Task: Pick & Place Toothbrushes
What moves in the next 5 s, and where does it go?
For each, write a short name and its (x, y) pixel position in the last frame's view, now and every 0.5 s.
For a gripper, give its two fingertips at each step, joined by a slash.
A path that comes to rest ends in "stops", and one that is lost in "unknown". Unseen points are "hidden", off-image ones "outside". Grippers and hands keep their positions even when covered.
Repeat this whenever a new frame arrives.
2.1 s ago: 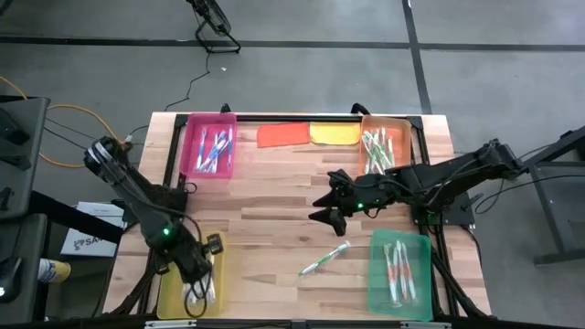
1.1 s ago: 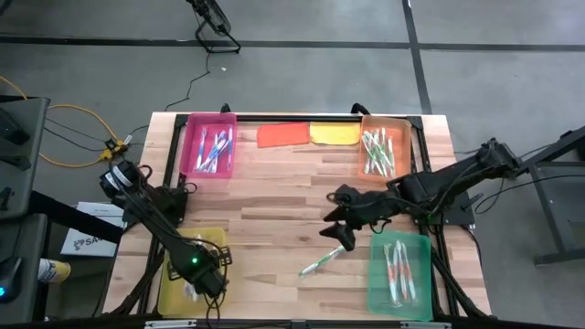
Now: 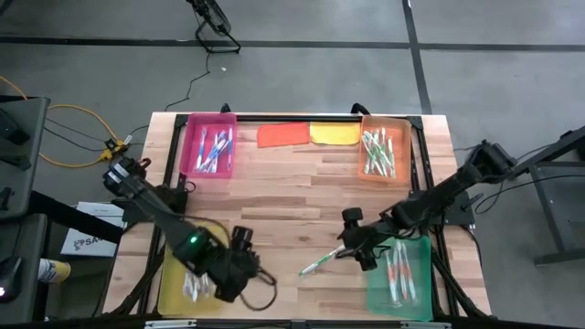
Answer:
green toothbrush in clear wrapper: (324, 260) (324, 260) (323, 249) (322, 238) (321, 225) (320, 217) (320, 215) (340, 193) (360, 172) (361, 173) (371, 152)
robot's left gripper: (254, 257)/(250, 274) (279, 240)/(276, 258) (284, 227)/(282, 244) (294, 215)/(291, 232) (301, 206)/(298, 223) (294, 206)/(291, 218) (294, 210)/(293, 211) (318, 196)/(318, 197) (343, 171)/(343, 173) (343, 171)/(343, 173) (323, 150)/(322, 169)
robot's right gripper: (343, 256)/(338, 241) (342, 258)/(337, 244) (340, 257)/(340, 256) (334, 235)/(333, 235) (329, 220)/(329, 219) (328, 218)/(328, 218) (332, 217)/(332, 214) (366, 195)/(367, 187) (362, 185)/(363, 175) (350, 174)/(351, 167) (354, 157)/(354, 156)

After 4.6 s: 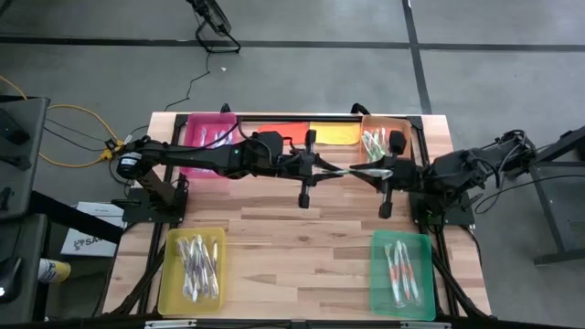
green toothbrush in clear wrapper: (361, 173) (373, 147) hidden (382, 125) (381, 128) stops
robot's left gripper: (343, 171)/(343, 173) (307, 141)/(307, 161) (244, 121)/(247, 136) (221, 134)/(223, 143) (204, 138)/(206, 146) (214, 159)/(215, 168) (224, 172)/(224, 181) (216, 167)/(217, 175) (229, 174)/(230, 182) stops
robot's right gripper: (350, 171)/(351, 169) (358, 148)/(358, 147) (390, 127)/(391, 126) (388, 137)/(392, 136) (383, 139)/(392, 138) (361, 142)/(368, 139) (334, 185)/(334, 179) (372, 178)/(370, 172) (376, 180)/(373, 173) (369, 188)/(365, 181) (367, 191)/(364, 184)

